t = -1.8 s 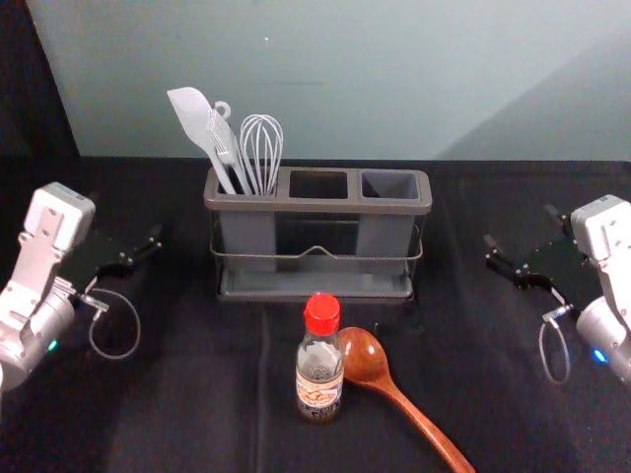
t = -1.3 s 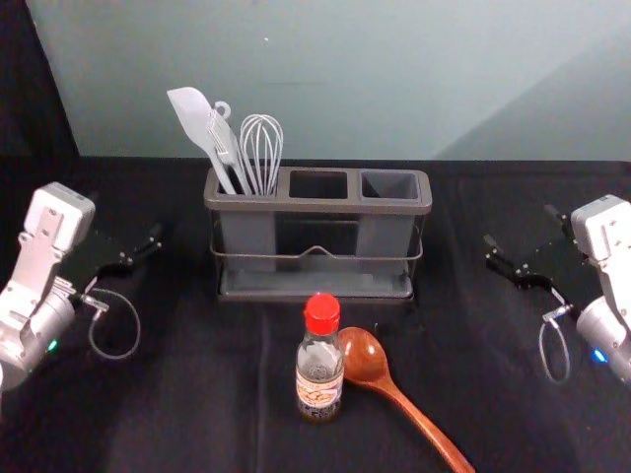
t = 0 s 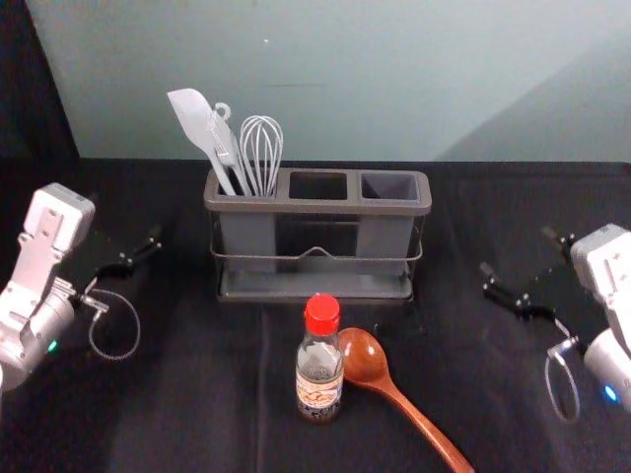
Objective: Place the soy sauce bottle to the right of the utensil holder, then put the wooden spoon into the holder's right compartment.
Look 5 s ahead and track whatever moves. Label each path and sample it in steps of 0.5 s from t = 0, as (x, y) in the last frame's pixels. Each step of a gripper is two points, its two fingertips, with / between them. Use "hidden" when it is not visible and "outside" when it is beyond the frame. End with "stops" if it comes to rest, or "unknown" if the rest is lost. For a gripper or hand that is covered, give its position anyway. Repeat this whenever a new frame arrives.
soy sauce bottle with red cap: (319, 360) (319, 360) (319, 360) (319, 360) (319, 360) (319, 360) (320, 359) (329, 352) (378, 320) (466, 292) (473, 258)
robot's right gripper: (490, 270)/(548, 235) (449, 314)/(508, 273) (386, 343)/(445, 294) (318, 345)/(377, 293) (288, 330)/(346, 280) (283, 331)/(342, 283) (291, 323)/(330, 290) (305, 311)/(328, 292) (368, 275)/(392, 258) (472, 243)/(497, 230) (471, 205)/(493, 194)

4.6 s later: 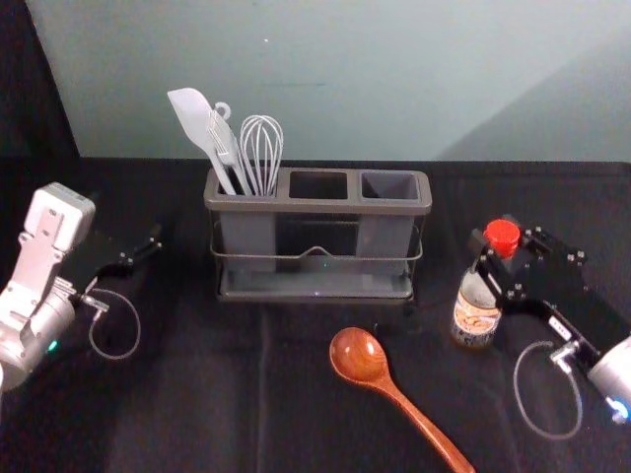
soy sauce bottle with red cap: (484, 286) (470, 251) (461, 231) (454, 229) (451, 234) stops
robot's right gripper: (481, 236)/(505, 224) (466, 199)/(488, 188) (459, 180)/(479, 171) (453, 179)/(473, 170) (449, 172)/(487, 156) (443, 178)/(503, 146) (356, 266)/(411, 226) (325, 321)/(377, 283) (325, 325)/(377, 286) (325, 325)/(377, 287) (321, 347)/(374, 306)

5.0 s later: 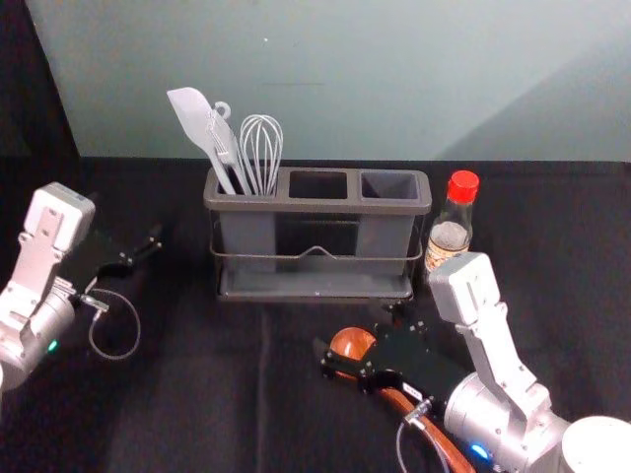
wooden spoon: (393, 392) (393, 392) (393, 392) (393, 392) (393, 392) (393, 392) (393, 392) (393, 392) (396, 390) (399, 387) (411, 372)
robot's right gripper: (321, 347)/(374, 306) (338, 342)/(394, 307) (342, 365)/(394, 329) (337, 378)/(386, 340) (337, 378)/(385, 341) (337, 380)/(385, 341) (334, 379)/(381, 340) (335, 378)/(382, 339) (337, 376)/(379, 341) (344, 367)/(384, 334) (354, 352)/(396, 317)

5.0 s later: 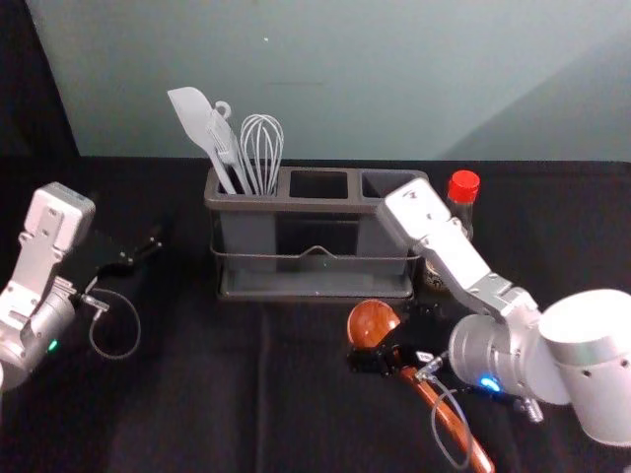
wooden spoon: (411, 372) (430, 317) (436, 312) (435, 288) (426, 235) (401, 114) (396, 63) (389, 67) (376, 100) (373, 144) (375, 162)
robot's right gripper: (354, 352)/(396, 317) (374, 288)/(425, 250) (382, 280)/(435, 241) (381, 280)/(435, 241) (371, 204)/(429, 161) (344, 64)/(406, 19) (351, 17)/outside (348, 16)/outside (337, 47)/(392, 24) (338, 104)/(390, 84) (340, 122)/(391, 102)

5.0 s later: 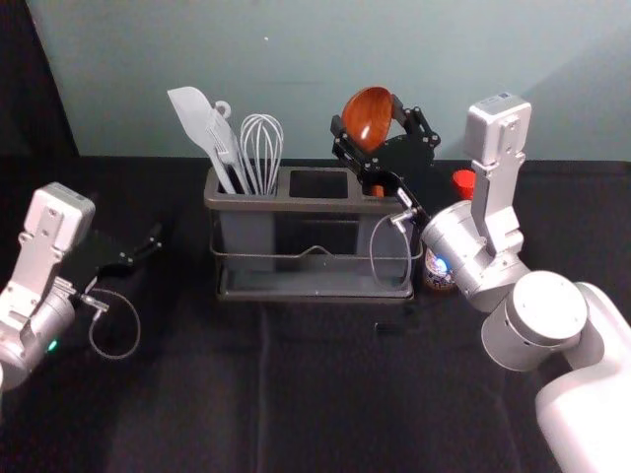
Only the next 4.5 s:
wooden spoon: (375, 162) (376, 161) (371, 176) stops
robot's right gripper: (340, 122)/(391, 102) (342, 121)/(393, 101) (346, 83)/(412, 57) (367, 2)/outside outside (551, 59)/(628, 30) (537, 142)/(603, 120) (505, 187)/(565, 167) (494, 187)/(552, 167) (495, 186)/(553, 167)

